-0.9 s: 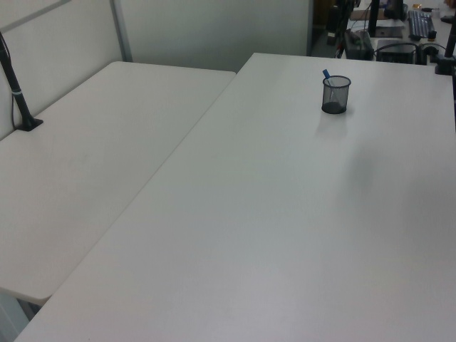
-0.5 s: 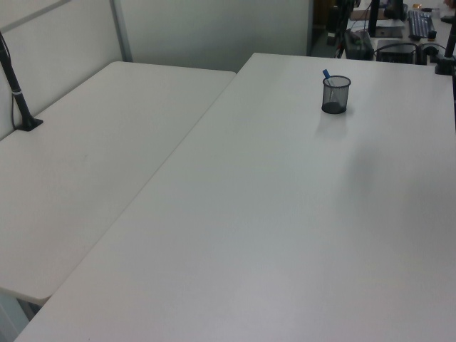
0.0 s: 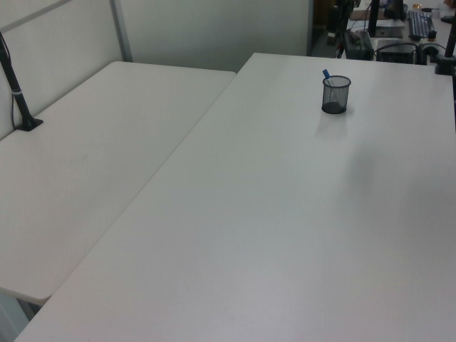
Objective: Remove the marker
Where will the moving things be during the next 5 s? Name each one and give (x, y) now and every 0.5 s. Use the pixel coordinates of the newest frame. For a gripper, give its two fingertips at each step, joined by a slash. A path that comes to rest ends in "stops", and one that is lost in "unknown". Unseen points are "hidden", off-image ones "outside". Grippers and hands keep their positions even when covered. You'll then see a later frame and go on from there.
white marker with blue cap: (333, 90) (333, 90) (333, 90) (333, 90) (333, 90) (331, 80) (340, 53) (334, 92) (326, 118) (322, 127) (322, 128)
gripper: (341, 31)/(330, 44) (351, 27)/(349, 41) (344, 36)/(339, 51) (335, 60)/(326, 75) (325, 73)/(318, 80) (320, 67)/(317, 70) (330, 23)/(328, 25) (315, 80)/(313, 82) (307, 108)/(305, 111) (302, 115)/(297, 122) (302, 95)/(291, 109)

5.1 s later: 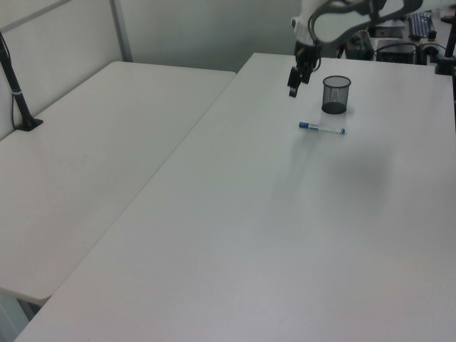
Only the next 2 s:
gripper: (304, 82)/(293, 95) (333, 42)/(320, 53) (358, 32)/(343, 42) stops

